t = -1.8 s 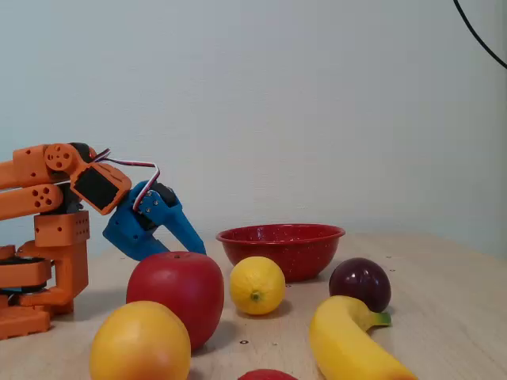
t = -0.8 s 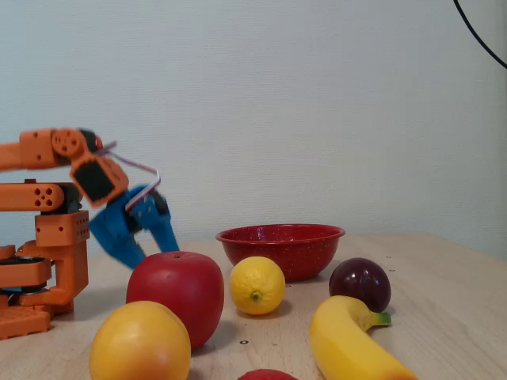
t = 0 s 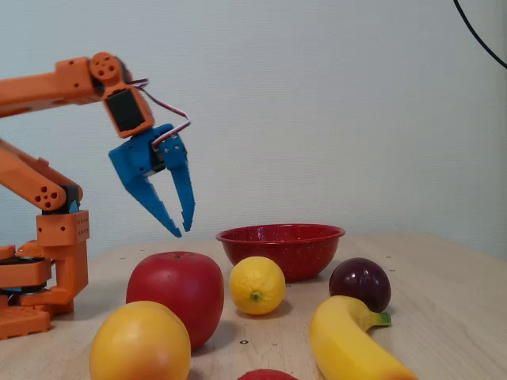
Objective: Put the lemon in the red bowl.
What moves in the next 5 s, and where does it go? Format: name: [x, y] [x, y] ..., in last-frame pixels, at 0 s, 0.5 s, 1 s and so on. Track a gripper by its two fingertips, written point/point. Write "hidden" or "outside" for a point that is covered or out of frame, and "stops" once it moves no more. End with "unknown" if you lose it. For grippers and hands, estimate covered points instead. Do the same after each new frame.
blue robot gripper: [180, 236]/[187, 230] [194, 226]/[202, 222] [193, 234]/[247, 226] [197, 250]/[282, 224] [199, 267]/[305, 232] [201, 282]/[314, 252] [205, 295]/[321, 270] [209, 304]/[324, 282] [211, 309]/[324, 289] [214, 313]/[325, 297] [214, 313]/[312, 308]

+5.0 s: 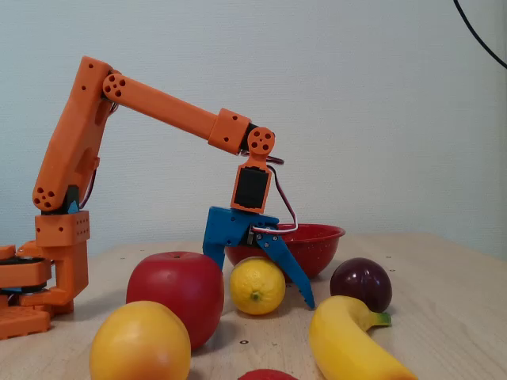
yellow lemon: [257, 286] [257, 286] [243, 258] [229, 231] [229, 217] [250, 222] [271, 227] [287, 233] [295, 240] [303, 247] [305, 249]
blue robot gripper: [214, 313]/[312, 308] [225, 314]/[307, 310] [212, 283]/[288, 280] [199, 252]/[269, 250] [203, 235]/[264, 229] [232, 240]/[279, 221] [261, 246]/[294, 213] [271, 242]/[292, 206] [253, 224]/[267, 201] [234, 206]/[241, 196] [212, 243]/[218, 236]

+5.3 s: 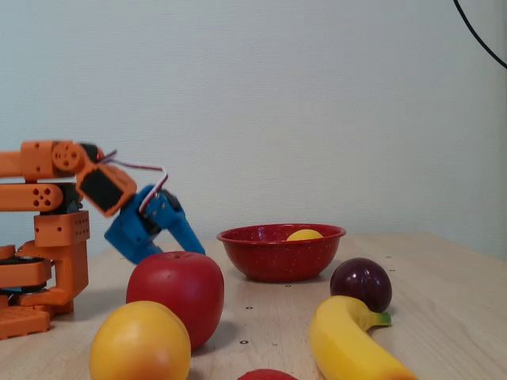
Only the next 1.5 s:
blue robot gripper: [197, 275]/[205, 268] [212, 264]/[218, 257] [202, 269]/[210, 262] [203, 269]/[210, 262]

